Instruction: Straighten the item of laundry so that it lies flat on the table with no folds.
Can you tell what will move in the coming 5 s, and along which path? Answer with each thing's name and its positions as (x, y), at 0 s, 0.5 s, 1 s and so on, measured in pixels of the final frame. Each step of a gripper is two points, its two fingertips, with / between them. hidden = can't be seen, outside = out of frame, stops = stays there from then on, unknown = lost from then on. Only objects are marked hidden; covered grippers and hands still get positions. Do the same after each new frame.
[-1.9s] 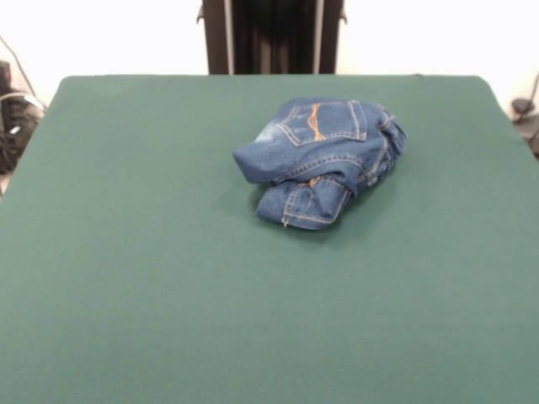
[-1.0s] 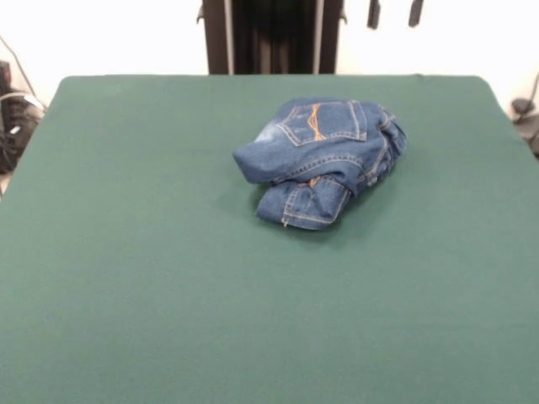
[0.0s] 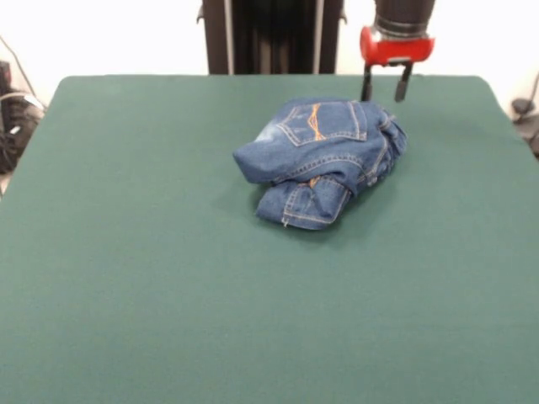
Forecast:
blue denim jeans: (324, 158) (324, 158) (324, 158) (324, 158) (324, 158) (324, 158) (324, 158) (323, 159) (321, 164) (322, 169) (327, 169)
red gripper with black fingers: (365, 102)/(399, 100) (362, 103)/(396, 107) (367, 104)/(403, 106) (377, 90)/(416, 92) (383, 89)/(424, 92) (374, 103)/(417, 107) (354, 111)/(398, 115) (341, 125)/(384, 129) (337, 147)/(378, 151) (341, 162)/(372, 166) (350, 165)/(368, 166)

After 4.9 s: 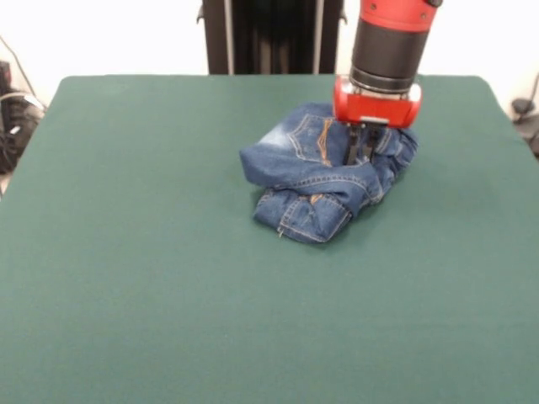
blue denim jeans: (326, 169) (330, 169) (368, 154) (430, 126) (452, 112) (467, 103) (473, 100) (472, 100) (491, 95) (500, 93) (511, 98)
red gripper with black fingers: (349, 165)/(366, 167) (355, 164)/(373, 166) (401, 120)/(421, 123) (476, 65)/(496, 68) outside outside outside outside outside outside outside

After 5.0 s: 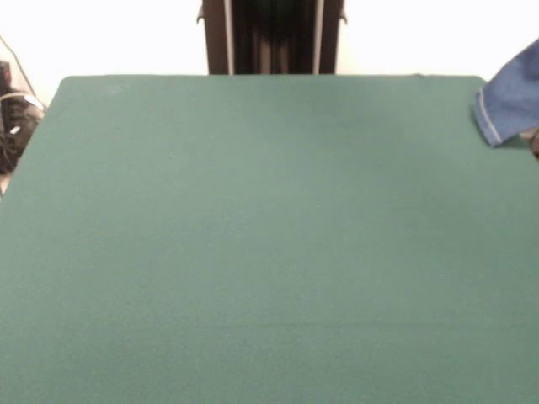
blue denim jeans: (511, 98) (517, 109) (525, 121) (531, 130) hidden (536, 149) hidden (536, 145) (531, 168) (521, 167) (515, 155)

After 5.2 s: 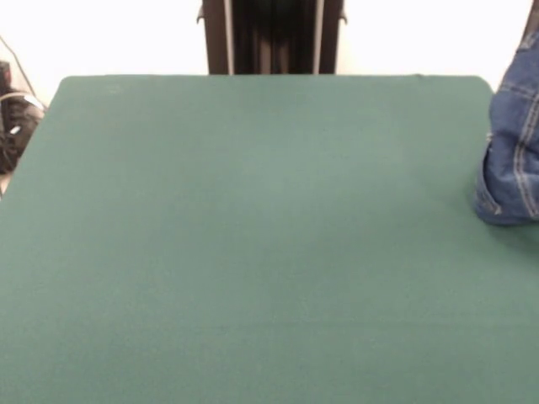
blue denim jeans: (514, 147) (507, 131) (492, 123) (478, 123) (474, 131) (461, 127) (441, 122) (421, 121) (421, 136) (421, 168) (423, 172)
red gripper with black fingers: (523, 45)/(537, 52) (497, 42)/(520, 47) (460, 41)/(482, 44) (433, 49)/(454, 50) (426, 64)/(447, 65) (405, 56)/(425, 56) (378, 41)/(397, 42) (354, 26)/(374, 26) (357, 21)/(387, 20) (365, 24)/(414, 19) (390, 24)/(440, 19)

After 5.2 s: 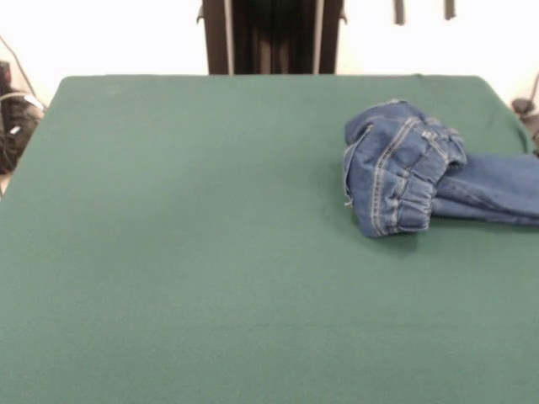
red gripper with black fingers: (400, 24)/(450, 19) (468, 22)/(517, 19) (456, 47)/(502, 50) (434, 75)/(478, 85) (441, 90)/(481, 103) (458, 91)/(499, 107) (469, 93)/(512, 113) (468, 110)/(511, 131) (455, 117)/(494, 138) (448, 113)/(485, 135) (436, 123)/(470, 146)

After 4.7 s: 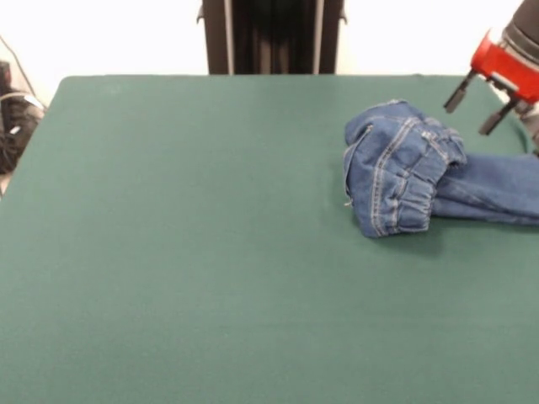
red gripper with black fingers: (448, 110)/(483, 133) (428, 131)/(461, 155) (432, 136)/(464, 157) (436, 136)/(468, 159) (442, 142)/(477, 166) (449, 155)/(487, 181) (447, 171)/(481, 198) (441, 153)/(475, 176) (441, 116)/(478, 138) (443, 103)/(480, 126) (444, 98)/(479, 121)

